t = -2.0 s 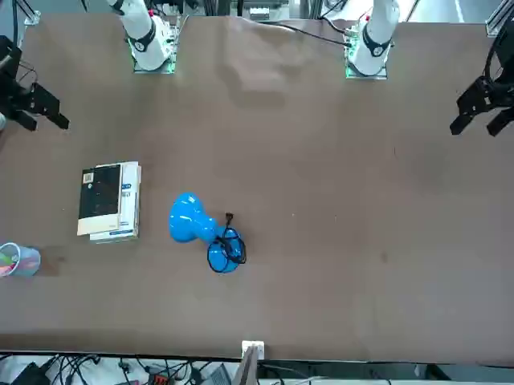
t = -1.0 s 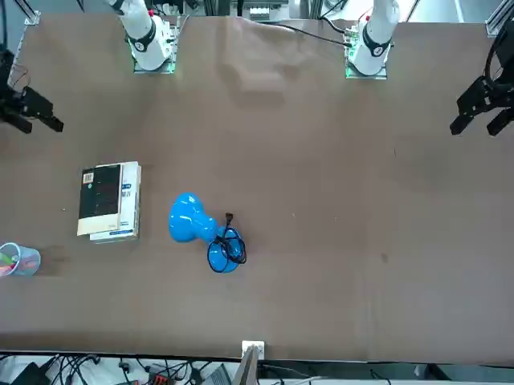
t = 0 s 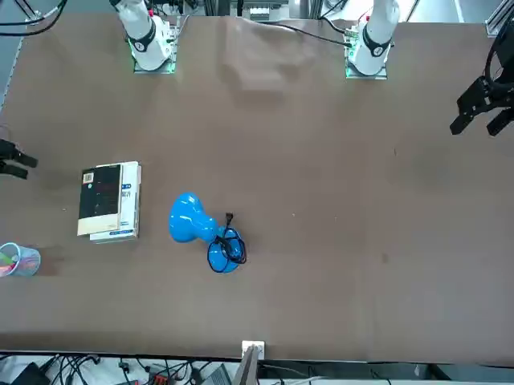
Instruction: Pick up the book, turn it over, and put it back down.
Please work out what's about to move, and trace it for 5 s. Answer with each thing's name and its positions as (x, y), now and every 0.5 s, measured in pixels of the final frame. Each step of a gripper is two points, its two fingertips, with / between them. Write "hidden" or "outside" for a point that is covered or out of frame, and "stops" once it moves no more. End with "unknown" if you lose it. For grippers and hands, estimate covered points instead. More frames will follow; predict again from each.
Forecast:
left gripper: (36, 164)/(27, 176) (45, 174)/(45, 184) (56, 178)/(63, 184) (65, 183)/(71, 187) (64, 188)/(70, 191) (71, 189)/(77, 192) (73, 193)/(79, 196) (76, 196)/(82, 199) (78, 198)/(84, 201) stops

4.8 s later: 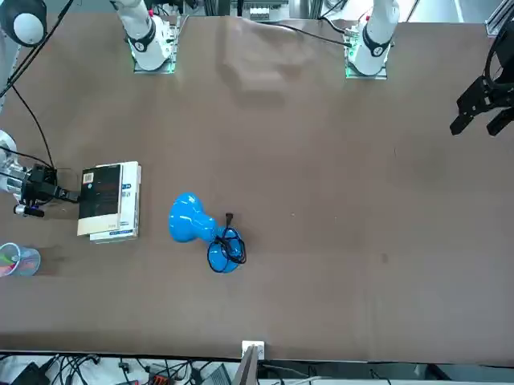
black and cream book: (100, 200) (100, 199) (101, 199) (101, 199) (101, 198) (101, 198) (88, 195) (69, 183) (59, 176) (50, 176) (43, 183)
left gripper: (82, 197)/(86, 201) (82, 197)/(86, 200) (83, 197)/(86, 200) (83, 197)/(86, 200) (83, 197)/(85, 199) (83, 197)/(84, 198) (67, 192)/(68, 195) (47, 180)/(49, 183) (41, 176)/(43, 179) (39, 177)/(40, 179) (42, 182)/(39, 183)

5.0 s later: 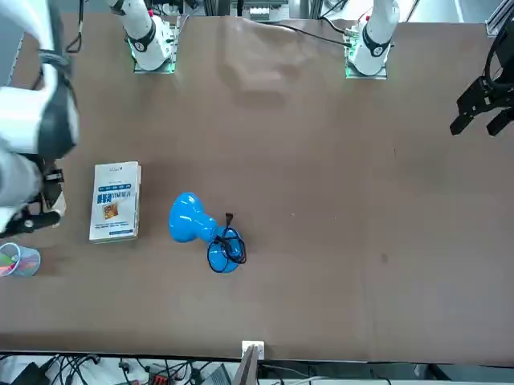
black and cream book: (43, 183) (57, 186) (71, 188) (77, 190) (88, 190) (97, 192) (104, 195) (106, 199) stops
left gripper: (42, 182)/(39, 183) (59, 186)/(56, 186) (76, 189)/(73, 188) (85, 189)/(82, 188) (97, 189)/(94, 188) (107, 190)/(104, 189) (115, 193)/(111, 192) (117, 196)/(113, 194) stops

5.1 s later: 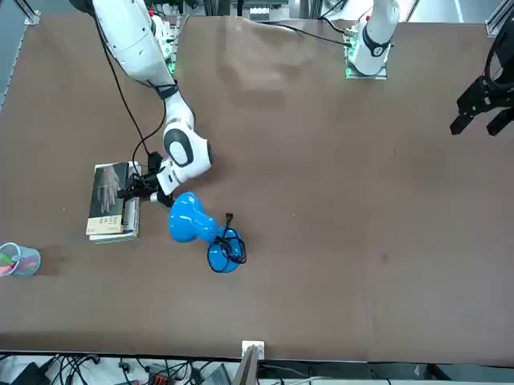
left gripper: (120, 196)/(117, 195) (122, 196)/(119, 194) (124, 197)/(121, 196) (125, 197)/(122, 196) (125, 197)/(122, 195) (125, 196)/(122, 194) (127, 198)/(121, 193) (130, 200)/(118, 191) (130, 202)/(115, 191) stops

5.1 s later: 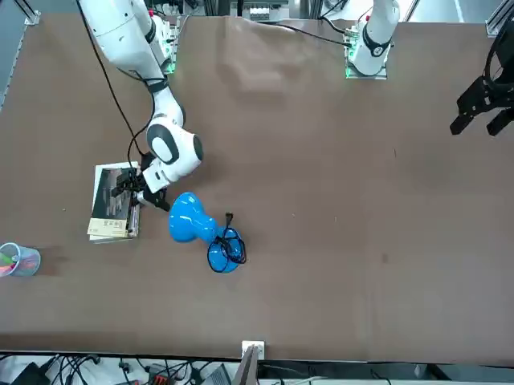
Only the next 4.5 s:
left gripper: (128, 205)/(112, 193) (131, 201)/(114, 189) (132, 199)/(113, 188) (131, 197)/(110, 187) (130, 189)/(108, 181) (127, 171)/(103, 167) (116, 154)/(90, 153) (96, 148)/(66, 146) (83, 141)/(51, 137) (77, 132)/(45, 128)

